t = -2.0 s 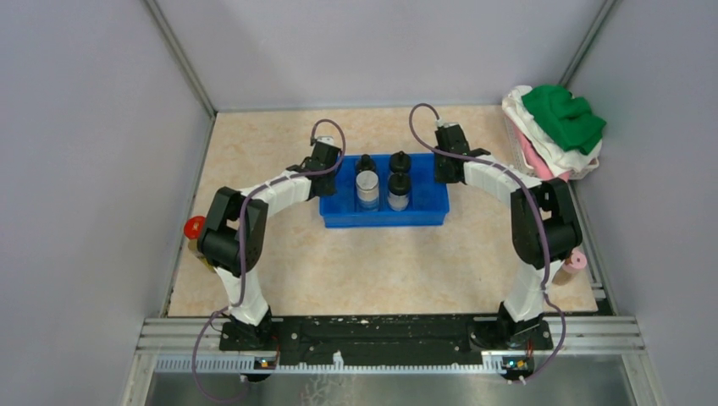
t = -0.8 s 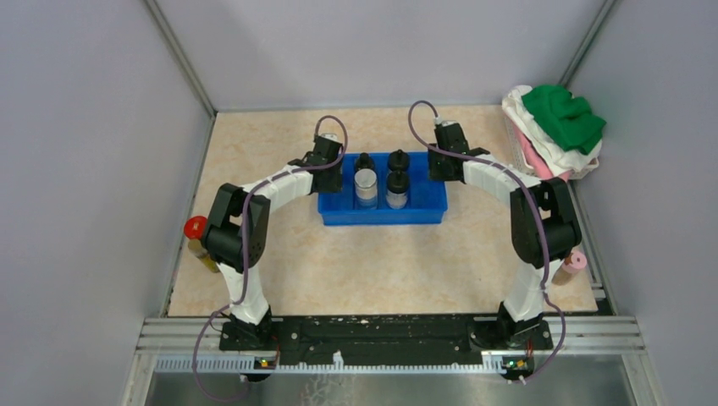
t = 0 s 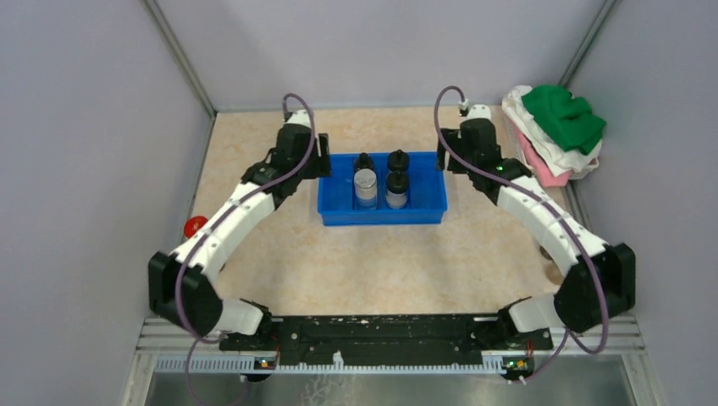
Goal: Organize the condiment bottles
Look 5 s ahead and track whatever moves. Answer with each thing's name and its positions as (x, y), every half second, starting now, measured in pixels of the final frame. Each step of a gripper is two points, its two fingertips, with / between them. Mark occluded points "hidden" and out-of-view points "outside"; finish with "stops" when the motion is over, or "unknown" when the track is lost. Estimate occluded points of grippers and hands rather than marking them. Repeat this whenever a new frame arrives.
white-lidded dark jar: (558, 243) (558, 243) (558, 243) (558, 243) (558, 243) (558, 243) (558, 243) (558, 243) (557, 242) (556, 241) (546, 231)
robot's left gripper: (303, 164)/(328, 163) (269, 203)/(302, 197) (233, 208)/(265, 193) (243, 219)/(275, 205) (255, 218)/(285, 205) (257, 214)/(287, 202) (256, 212)/(286, 200) (256, 206)/(286, 195) (257, 206)/(288, 196) (257, 206)/(288, 196) (249, 205)/(281, 195)
robot's right gripper: (439, 156)/(467, 157) (501, 193)/(534, 202) (552, 195)/(588, 215) (552, 209)/(581, 231) (547, 219)/(576, 243) (547, 233)/(571, 254) (554, 229)/(579, 252) (562, 222)/(586, 245) (550, 233)/(574, 255) (551, 234)/(568, 249) (540, 225)/(558, 239)

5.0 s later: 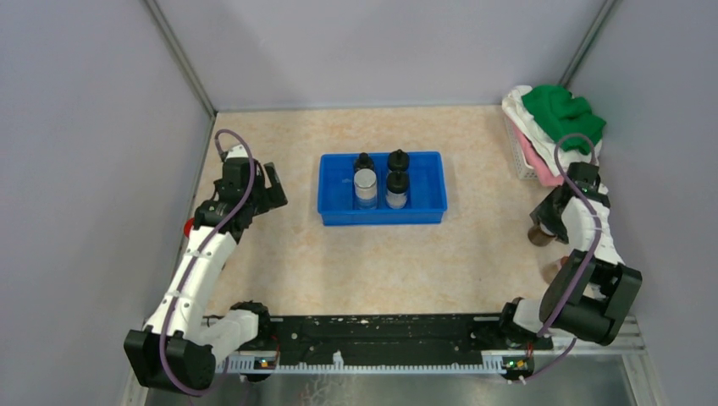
red-lidded sauce jar: (206, 236) (206, 236) (206, 236) (206, 236) (206, 236) (206, 236) (208, 233) (213, 224) (222, 212) (242, 199) (267, 193)
white-lidded dark jar: (545, 230) (536, 221) (534, 219) (532, 217) (532, 216) (531, 215) (531, 214) (530, 213) (525, 210) (515, 206) (500, 200)
robot's left gripper: (248, 205)/(279, 195) (226, 210)/(258, 196) (201, 223)/(230, 203) (183, 230)/(208, 207) (187, 240)/(212, 216) (190, 244)/(213, 220) (191, 241)/(212, 221) (196, 236)/(214, 218) (211, 215)/(229, 198) (231, 200)/(251, 187) (257, 191)/(279, 182)
robot's right gripper: (538, 223)/(556, 237) (530, 214)/(548, 227) (528, 211)/(546, 224) (526, 209)/(544, 222) (526, 208)/(543, 221) (525, 207)/(542, 220) (525, 207)/(542, 219) (525, 206)/(542, 219) (520, 204)/(537, 216) (508, 200)/(526, 210) (493, 195)/(512, 203)

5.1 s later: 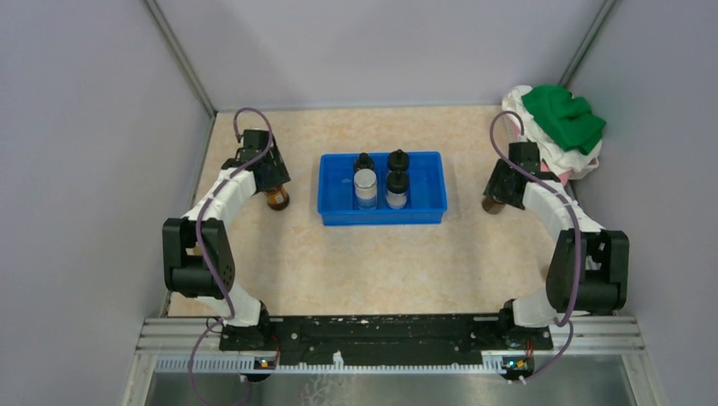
red-lidded sauce jar: (274, 192) (283, 191) (286, 193) (288, 196) (287, 189) (284, 173) (290, 156) (299, 141) (315, 131) (331, 126) (331, 135)
white-lidded dark jar: (496, 199) (488, 198) (485, 200) (484, 203) (484, 194) (487, 165) (486, 148) (483, 131) (457, 124) (437, 121) (434, 134)
robot's left gripper: (262, 189)/(284, 181) (271, 187)/(293, 180) (275, 186)/(297, 180) (276, 190)/(299, 184) (274, 184)/(297, 179) (270, 168)/(294, 163) (273, 136)/(298, 131) (286, 131)/(311, 128) (301, 117)/(326, 115) (317, 114)/(342, 114) (318, 124)/(342, 124)
robot's right gripper: (489, 195)/(508, 202) (478, 192)/(498, 197) (478, 193)/(498, 198) (477, 198)/(497, 202) (476, 190)/(496, 195) (480, 159)/(501, 164) (482, 141)/(503, 146) (475, 126)/(497, 129) (448, 121)/(469, 121) (428, 117)/(449, 116) (427, 133)/(447, 131)

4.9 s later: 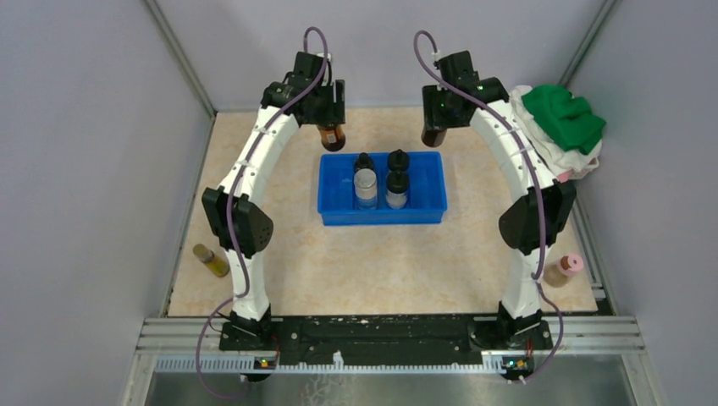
red-lidded sauce jar: (331, 131) (332, 151) (333, 157) (334, 161) (335, 164) (335, 166) stops
white-lidded dark jar: (434, 131) (432, 148) (429, 149) (423, 150) (424, 158) (425, 167) (424, 164) (423, 167) stops
robot's left gripper: (318, 120)/(342, 120) (320, 140)/(343, 140) (321, 147)/(345, 147) (323, 152)/(346, 152) (323, 148)/(346, 148) (323, 156)/(346, 155) (323, 157)/(346, 157) stops
robot's right gripper: (427, 127)/(448, 125) (423, 145)/(443, 142) (420, 147)/(439, 144) (415, 149)/(435, 146) (415, 155)/(434, 152) (418, 164)/(437, 161) (417, 162)/(436, 159) (415, 165)/(434, 162) stops

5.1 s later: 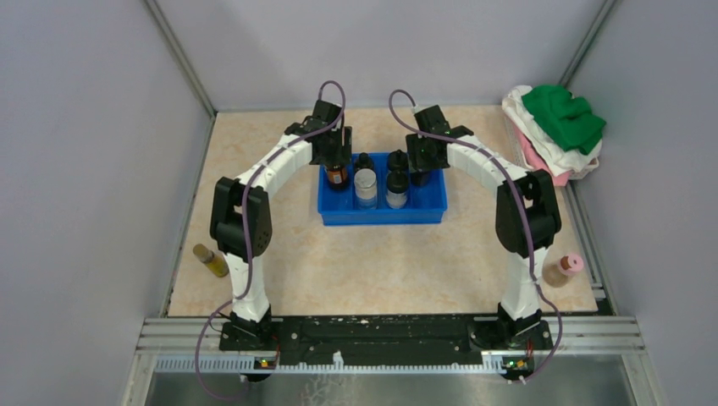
robot's left gripper: (326, 163)/(348, 162) (326, 161)/(348, 161) (326, 160)/(351, 160) (325, 154)/(353, 154) (315, 131)/(346, 131) (298, 156)/(330, 156) (287, 169)/(320, 168) (298, 182)/(329, 182) stops
robot's right gripper: (414, 169)/(432, 167) (412, 169)/(432, 166) (410, 167)/(433, 164) (409, 166)/(434, 163) (415, 147)/(443, 144) (431, 161)/(461, 158) (462, 179)/(492, 183) (523, 220)/(554, 236) (537, 247)/(560, 269) (548, 254)/(569, 278) (552, 255)/(570, 279)

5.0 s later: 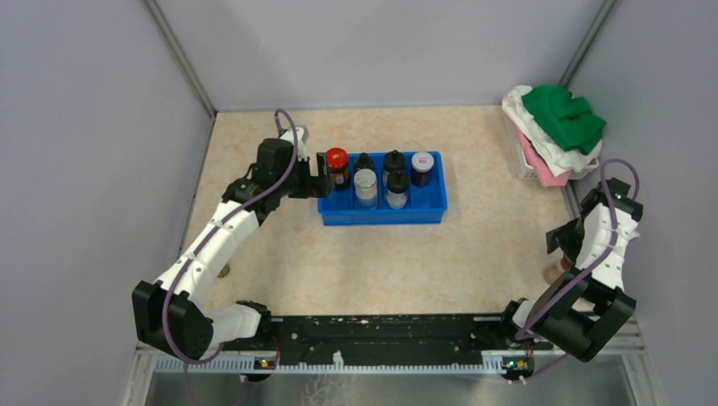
pink-capped spice bottle: (563, 269) (563, 269) (563, 269) (563, 269) (563, 269) (563, 269) (563, 269) (547, 247) (515, 223) (483, 199) (471, 199)
robot's left gripper: (302, 184)/(332, 185) (301, 183)/(331, 184) (301, 183)/(331, 184) (301, 183)/(331, 184) (300, 183)/(330, 184) (300, 183)/(330, 184) (299, 182)/(330, 183) (297, 182)/(328, 182) (290, 179)/(322, 179) (271, 182)/(304, 178) (233, 204)/(263, 184)
robot's right gripper: (553, 255)/(570, 279) (560, 260)/(574, 280) (563, 260)/(576, 279) (563, 259)/(580, 283) (564, 261)/(581, 284) (567, 265)/(577, 279) (566, 264)/(576, 278) (546, 239)/(558, 251) (498, 197)/(511, 205) (480, 196)/(494, 201) (465, 196)/(480, 200)

